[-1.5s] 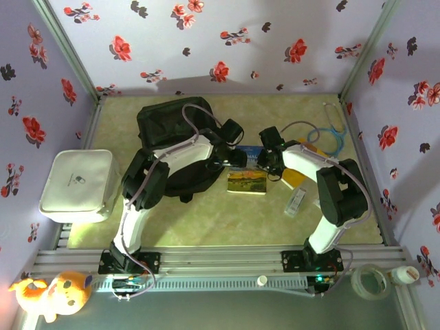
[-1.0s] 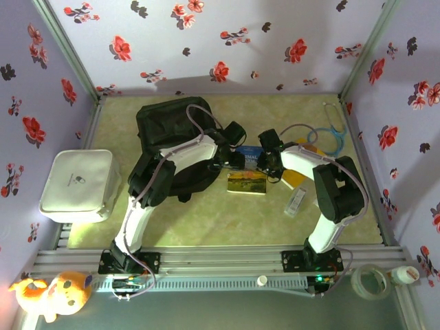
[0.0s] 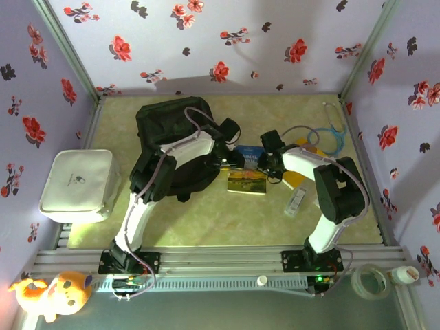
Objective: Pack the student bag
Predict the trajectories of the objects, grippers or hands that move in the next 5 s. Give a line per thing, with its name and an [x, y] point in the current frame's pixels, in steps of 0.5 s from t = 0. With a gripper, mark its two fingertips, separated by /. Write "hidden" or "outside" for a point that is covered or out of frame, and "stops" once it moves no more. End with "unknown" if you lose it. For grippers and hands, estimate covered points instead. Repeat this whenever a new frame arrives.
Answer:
blue Animal Farm book: [247, 169] [243, 162] [239, 155] [230, 144] [215, 125] [200, 106] [195, 105] [212, 117] [234, 123] [244, 129] [247, 130]
robot's left gripper: [230, 168]/[241, 168] [237, 160]/[245, 158] [239, 160]/[240, 159] [209, 133]/[210, 133] [190, 121]/[191, 120] [190, 108]/[191, 107] [190, 111]/[191, 109] [178, 129]/[188, 119] [175, 144]/[193, 146] [199, 172]/[209, 176] [204, 177]/[209, 179]
robot's right gripper: [262, 170]/[266, 172] [260, 168]/[263, 170] [259, 168]/[263, 171] [252, 146]/[261, 155] [226, 128]/[231, 140] [215, 119]/[219, 131] [211, 117]/[211, 122] [220, 125]/[221, 126] [248, 128]/[249, 129] [253, 135]/[254, 136] [254, 134]/[255, 135]

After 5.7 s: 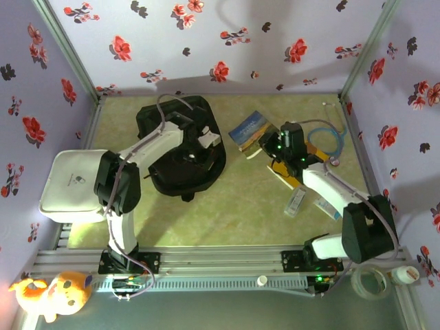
black backpack: [181, 146] [184, 144] [187, 142] [190, 141] [190, 141] [190, 141] [190, 141] [189, 140] [188, 141] [188, 142] [187, 144]
blue Animal Farm book: [254, 134] [243, 139] [232, 144] [222, 147] [214, 143] [204, 139] hidden hidden hidden [192, 135] hidden
robot's left gripper: [208, 167]/[208, 167] [214, 132]/[214, 133] [218, 121]/[218, 121] [218, 120]/[218, 120] [217, 119]/[218, 119] [217, 119]/[217, 119] [216, 118]/[216, 118] [216, 117]/[216, 117] [212, 117]/[212, 117] [206, 125]/[206, 126] [196, 143]/[207, 146]
robot's right gripper: [262, 139]/[263, 140] [270, 140]/[271, 141] [248, 151]/[250, 152] [235, 153]/[236, 154] [227, 149]/[228, 151] [219, 148]/[220, 150] [207, 144]/[208, 145] [199, 138]/[202, 141] [206, 140]/[212, 149] [230, 134]/[237, 144] [272, 137]/[283, 149]

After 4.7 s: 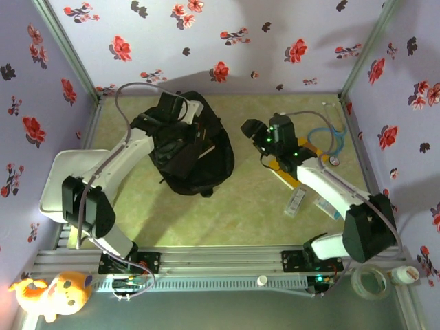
yellow book: [298, 163] [298, 163] [298, 163] [288, 163] [277, 164] [268, 164] [268, 164] [268, 164] [268, 164] [271, 161] [272, 159]
robot's left gripper: [202, 134]/[203, 134] [191, 147]/[207, 151] [175, 140]/[198, 143] [180, 140]/[202, 141] [204, 137]/[225, 139] [237, 150]/[256, 153] [244, 163]/[259, 165] [245, 167]/[258, 168] [248, 168]/[260, 168] [256, 165]/[264, 163] [260, 163]/[264, 162]
robot's right gripper: [245, 126]/[254, 137] [278, 142]/[291, 154] [279, 144]/[294, 154] [264, 149]/[279, 156] [259, 142]/[273, 150] [284, 161]/[294, 170] [284, 168]/[290, 173] [283, 168]/[289, 173] [282, 168]/[288, 173] [282, 165]/[287, 170] [281, 164]/[286, 169]

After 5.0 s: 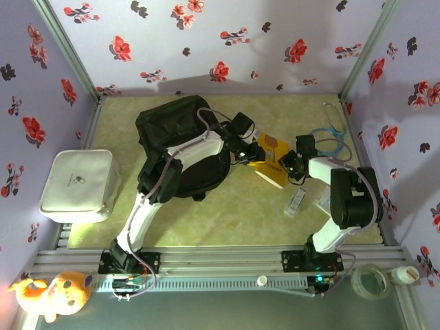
yellow book: [272, 159] [269, 153] [232, 113] [201, 111] [200, 101] [199, 98] [206, 111] [240, 124] [262, 140] stops
robot's left gripper: [260, 163]/[264, 162] [259, 156]/[261, 156] [222, 124]/[224, 123] [196, 121]/[197, 119] [197, 113]/[198, 111] [196, 111]/[197, 109] [193, 123]/[199, 114] [182, 144]/[203, 144] [207, 170]/[222, 181] [205, 168]/[219, 179] [202, 165]/[214, 175]
robot's right gripper: [281, 164]/[286, 169] [278, 157]/[286, 167] [267, 131]/[277, 146] [224, 127]/[232, 142] [215, 115]/[217, 132] [214, 108]/[212, 118] [220, 120]/[219, 122] [248, 131]/[249, 133] [268, 145]/[269, 147] stops

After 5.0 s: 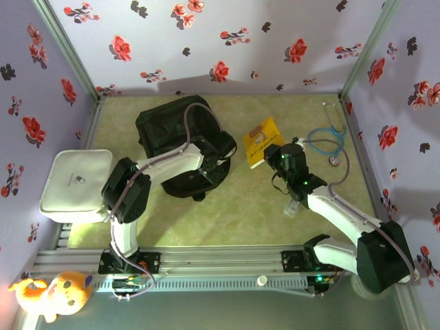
black backpack: [185, 145] [185, 145] [185, 145] [185, 145] [187, 144] [191, 143] [195, 143] [197, 142] [200, 140] stops
yellow book: [264, 142] [264, 142] [263, 142] [263, 144] [265, 142] [260, 145] [254, 151] [244, 149] [234, 147] [219, 140] [207, 134]
robot's left gripper: [202, 165]/[214, 176] [204, 166]/[210, 171] [202, 158]/[208, 164] [198, 151]/[203, 155] [202, 148]/[202, 148] [212, 117]/[212, 117] [218, 114]/[218, 114] [221, 114]/[221, 114] [224, 116]/[224, 116] [227, 117]/[227, 117] [223, 115]/[224, 115]
robot's right gripper: [269, 148]/[270, 149] [269, 147]/[270, 149] [268, 148]/[269, 150] [268, 150]/[269, 151] [270, 150]/[271, 151] [265, 152]/[267, 153] [260, 156]/[261, 157] [257, 162]/[258, 164] [243, 153]/[244, 154] [230, 143]/[232, 144] [215, 134]/[218, 139]

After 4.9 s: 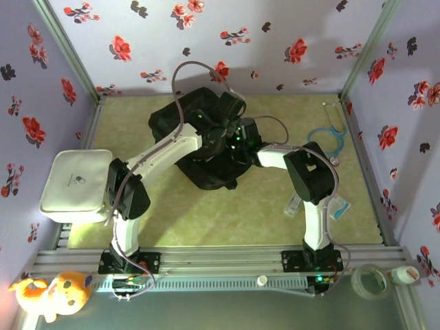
black backpack: [201, 138] [202, 138] [203, 138] [203, 138] [203, 137] [203, 135] [205, 134] [206, 133] [210, 130] [213, 129] [213, 129]
robot's left gripper: [225, 116]/[225, 116] [222, 119]/[223, 119] [193, 130]/[213, 133] [166, 161]/[184, 153] [170, 159]/[184, 150] [173, 165]/[182, 158] [182, 161]/[185, 156] [186, 154]/[186, 154] [197, 146]/[197, 146] [200, 146]/[200, 146] [201, 147]/[201, 147]
robot's right gripper: [216, 135]/[218, 138] [230, 136]/[236, 145] [265, 149]/[278, 161] [245, 158]/[260, 167] [243, 162]/[255, 168] [247, 154]/[259, 159] [248, 153]/[259, 158] [253, 148]/[266, 153] [231, 160]/[244, 163] [212, 165]/[224, 167] [215, 161]/[221, 162]

